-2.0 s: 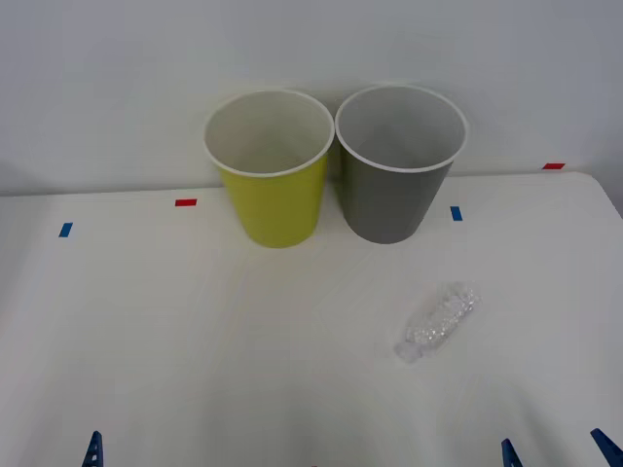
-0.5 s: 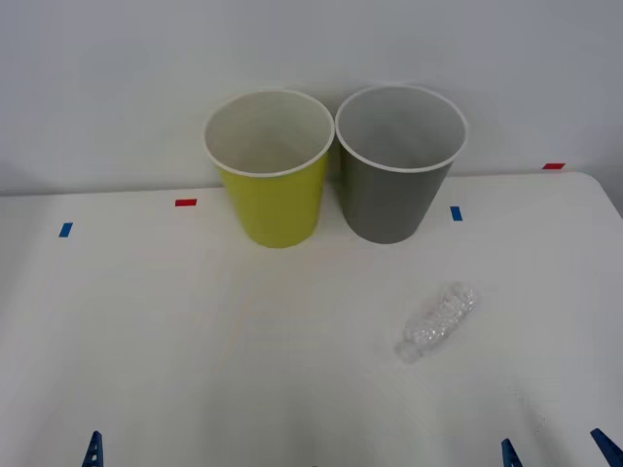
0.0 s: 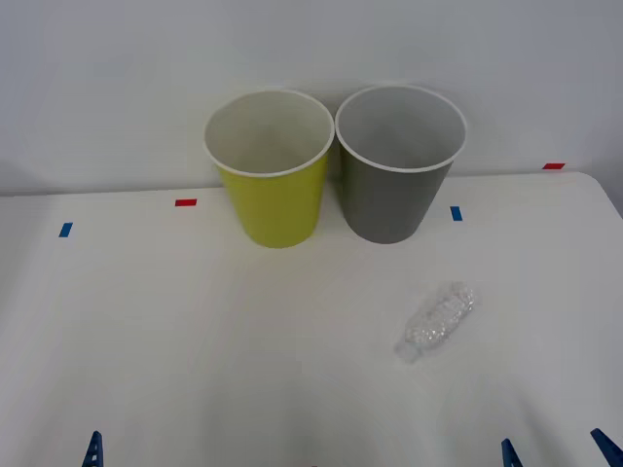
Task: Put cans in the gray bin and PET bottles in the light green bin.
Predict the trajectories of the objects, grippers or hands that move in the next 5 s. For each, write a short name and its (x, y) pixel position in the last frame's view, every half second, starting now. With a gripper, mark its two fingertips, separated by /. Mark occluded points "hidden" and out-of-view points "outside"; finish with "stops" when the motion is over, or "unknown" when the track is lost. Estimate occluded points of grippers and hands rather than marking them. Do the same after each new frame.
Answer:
robot's right gripper: (512, 447)/(593, 436) (512, 448)/(593, 436) (512, 448)/(593, 436) (505, 454)/(586, 444) (500, 438)/(581, 427) (487, 393)/(559, 384) (495, 346)/(560, 346) (483, 320)/(542, 321) (461, 324)/(522, 318) (459, 304)/(519, 315) (469, 290)/(521, 326)

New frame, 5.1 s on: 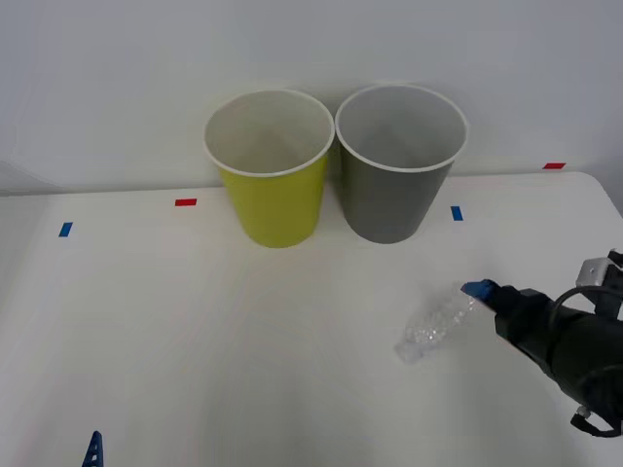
robot's right gripper: (466, 289)/(517, 329) (458, 292)/(510, 334) (432, 282)/(480, 324) (446, 275)/(494, 320) (448, 283)/(494, 330) (439, 292)/(486, 336) (431, 297)/(479, 339) (420, 299)/(468, 339) (418, 299)/(467, 337) (422, 304)/(460, 332) (441, 311)/(446, 314)

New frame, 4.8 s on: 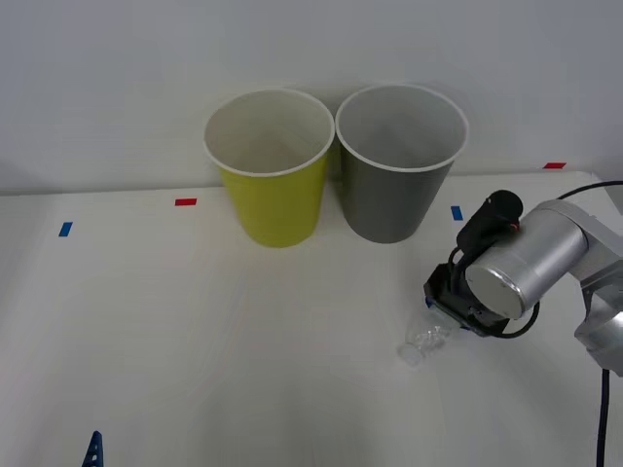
clear plastic bottle: (440, 321) (443, 317) (455, 303) (465, 281) (466, 261) (454, 237) (416, 194) (348, 128) (292, 69) (268, 41) (255, 25)
robot's right gripper: (435, 308)/(450, 318) (441, 311)/(445, 314) (447, 290)/(451, 292) (450, 267)/(454, 267) (451, 249)/(455, 247) (453, 239)/(457, 237) (398, 185)/(402, 182) (324, 113)/(330, 110) (266, 47)/(272, 44) (232, 15)/(237, 12) outside

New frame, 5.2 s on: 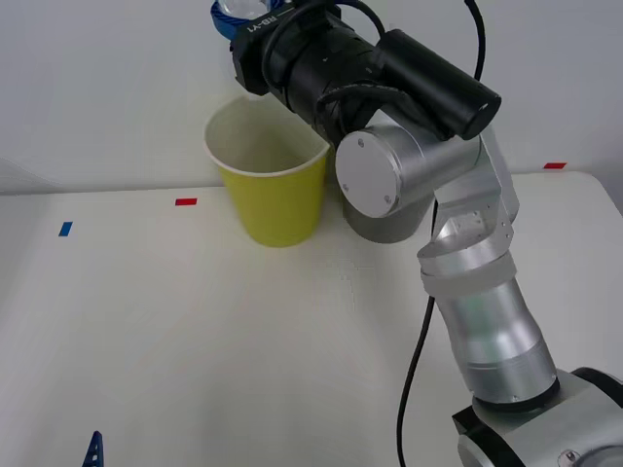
clear plastic bottle: (249, 18) (260, 27) (271, 31) (275, 77) hidden hidden hidden hidden hidden hidden hidden
robot's right gripper: outside (232, 11)/(237, 9) (248, 20)/(253, 17) (238, 26)/(275, 8) (224, 30)/outside (255, 20)/outside (334, 43)/outside (433, 104)/(531, 63) (488, 159)/(581, 129) (495, 183)/(586, 165) (512, 227)/(602, 212)

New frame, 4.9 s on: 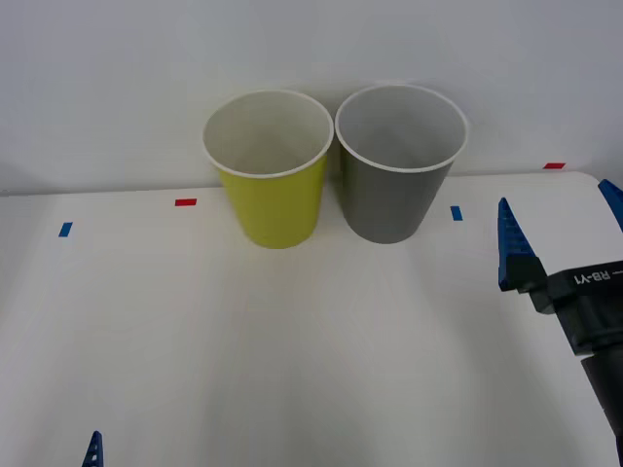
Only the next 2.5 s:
robot's right gripper: (507, 205)/(599, 189) (533, 286)/outside (535, 358)/outside (529, 392)/(617, 383) stops

